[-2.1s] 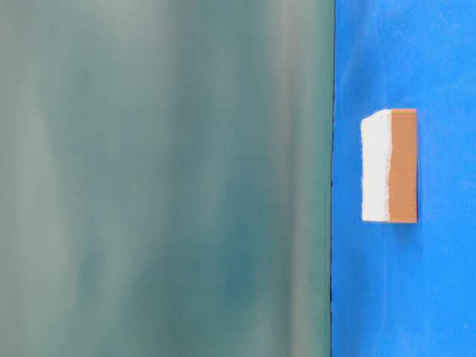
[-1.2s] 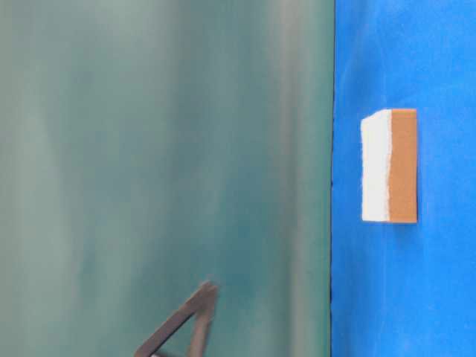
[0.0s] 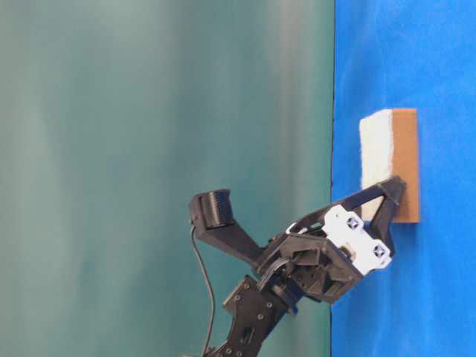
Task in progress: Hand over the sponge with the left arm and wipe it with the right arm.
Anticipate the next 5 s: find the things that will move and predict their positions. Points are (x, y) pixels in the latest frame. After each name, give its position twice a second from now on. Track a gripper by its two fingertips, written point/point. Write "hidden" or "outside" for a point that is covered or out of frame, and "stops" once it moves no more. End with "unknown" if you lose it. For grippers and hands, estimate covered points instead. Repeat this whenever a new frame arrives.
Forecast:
orange and white sponge: (390, 166) (390, 166) (360, 173) (293, 173) (296, 181) (295, 180) (295, 180) (302, 182) (312, 185) (324, 185) (332, 176)
left gripper: (402, 179)/(383, 186) (413, 180)/(395, 185) (370, 190)/(360, 193) (307, 197)/(299, 200) (313, 212)/(304, 214) (311, 211)/(302, 213) (311, 211)/(302, 213) (313, 214)/(304, 215) (315, 216)/(306, 217) (308, 212)/(300, 217) (269, 225)/(263, 237)
right gripper: outside outside outside outside outside outside (192, 80)/(193, 69) (256, 125)/(252, 116) (306, 157)/(298, 150) (330, 159)/(321, 155) (338, 143)/(328, 141)

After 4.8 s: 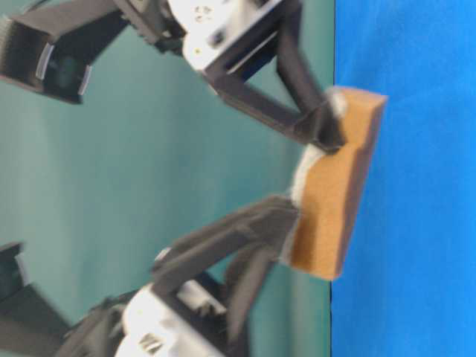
orange and white sponge: (333, 182) (331, 164) (389, 151) (475, 150) (455, 149) (429, 148) (454, 147) (469, 148) (457, 152) (445, 157) (462, 155)
left gripper: (295, 204)/(289, 216) (225, 261)/(220, 271) (184, 295)/(179, 304) stops
right gripper: (339, 150)/(329, 147) (336, 130)/(326, 129) (392, 116)/(386, 117) (475, 117)/(475, 119) (457, 123)/(452, 124) (432, 126)/(423, 126) (456, 118)/(452, 119) (471, 116)/(469, 117) (464, 122)/(456, 123) (456, 129)/(444, 129) (467, 125)/(461, 126)

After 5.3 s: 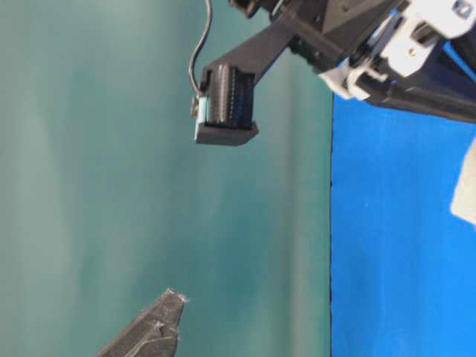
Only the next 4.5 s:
orange and white sponge: (475, 152) (449, 156) (452, 156) (455, 155) stops
left gripper: (184, 295)/(179, 304) (184, 295)/(179, 304) (184, 295)/(179, 304) (184, 295)/(179, 304) (184, 295)/(179, 304) (145, 319)/(147, 326) (105, 342)/(114, 348) outside outside outside
right gripper: (475, 121)/(475, 123) (452, 130)/(440, 132) (420, 130)/(403, 131) (389, 129)/(366, 131) (358, 129)/(329, 130) (277, 101)/(269, 95) (194, 74)/(208, 59) outside outside outside

